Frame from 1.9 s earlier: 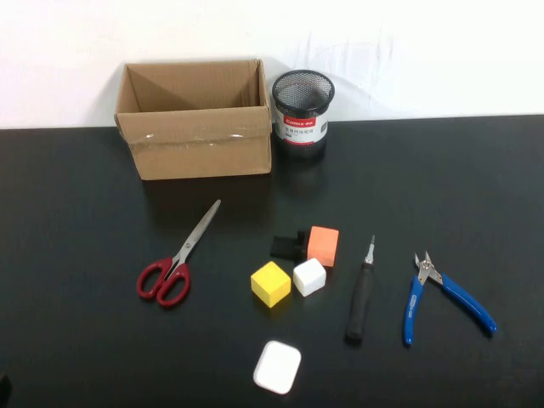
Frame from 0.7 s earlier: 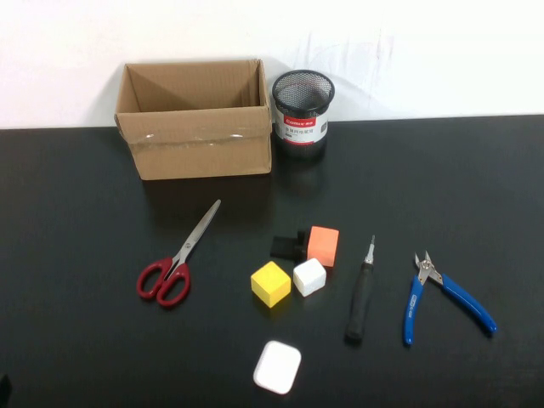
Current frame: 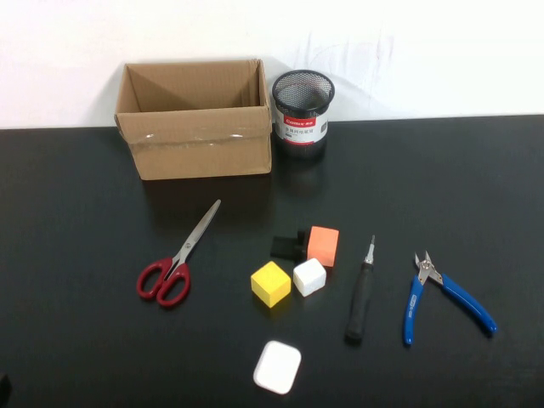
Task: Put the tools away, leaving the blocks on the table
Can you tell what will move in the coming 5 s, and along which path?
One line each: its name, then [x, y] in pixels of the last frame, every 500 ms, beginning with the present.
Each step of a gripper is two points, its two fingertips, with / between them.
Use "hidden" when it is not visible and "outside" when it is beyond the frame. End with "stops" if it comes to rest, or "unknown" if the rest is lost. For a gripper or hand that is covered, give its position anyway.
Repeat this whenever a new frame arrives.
blue-handled cutting pliers: [441, 298] [441, 298] [441, 298] [441, 298] [441, 298] [441, 298] [441, 298] [441, 298] [441, 298] [441, 298] [433, 289]
robot's right gripper: outside outside outside outside outside outside outside [465, 274]/[465, 274] [410, 313]/[432, 312] [388, 324]/[411, 325] [395, 317]/[400, 318]

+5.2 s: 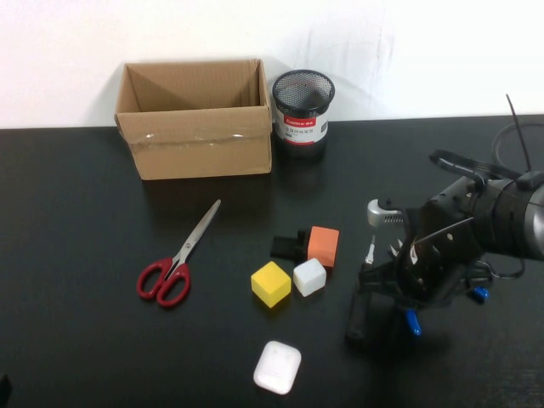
blue-handled cutting pliers: [428, 284] [411, 182] [352, 61] [257, 13] [192, 32] [188, 74] [188, 98] [188, 95] [189, 94] [188, 93] [188, 98]
robot's right gripper: [396, 315]/[401, 315] [386, 218]/[391, 218] [333, 91]/[337, 90] [230, 7]/[234, 6] [168, 63]/[172, 62] [165, 84]/[177, 80] [212, 28]/[227, 25] [283, 126]/[297, 120] [205, 158]/[217, 155] [165, 33]/[179, 30] [189, 77]/[210, 72]

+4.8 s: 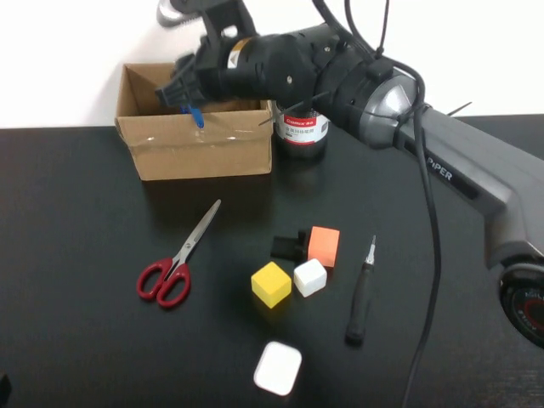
black-handled screwdriver: [361, 294] [361, 294] [361, 294] [361, 294] [361, 294] [361, 294] [361, 294] [362, 293] [358, 250] [332, 95] [306, 41]
robot's right gripper: [175, 86]/[189, 81] [196, 80]/[217, 74] [181, 111]/[201, 106] [214, 86]/[220, 84] [341, 26]/[341, 26] [475, 129]/[475, 129] [371, 248]/[413, 252] [333, 291]/[365, 298] [349, 260]/[361, 262] [318, 73]/[329, 70] [290, 44]/[300, 41]

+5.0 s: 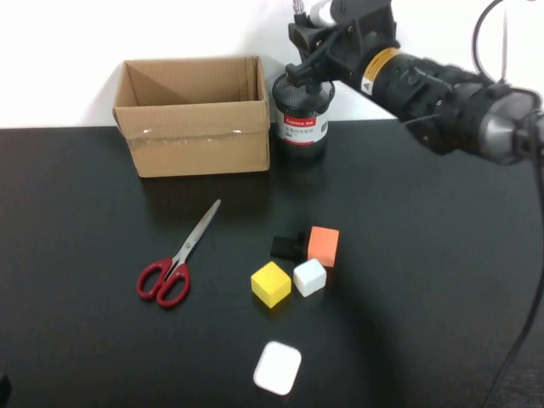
black-handled screwdriver: [306, 41] [311, 82] [317, 104] stops
robot's right gripper: [290, 44]/[300, 41] [290, 53]/[309, 48] [314, 4]/[327, 1] [431, 14]/[431, 13] [516, 105]/[516, 105] outside outside outside outside stops

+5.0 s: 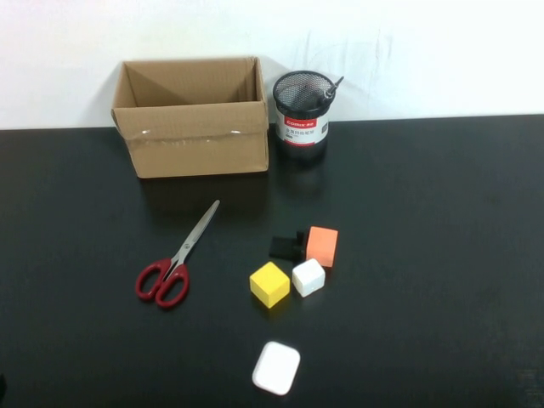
red-handled scissors: [176, 262] [176, 262] [176, 262] [176, 262] [176, 262] [176, 262] [173, 263] [176, 117] hidden hidden hidden
robot's left gripper: outside outside outside outside [106, 198]/[140, 206] [177, 224]/[204, 239] [185, 245]/[190, 248] [187, 94]/[194, 99] outside outside outside

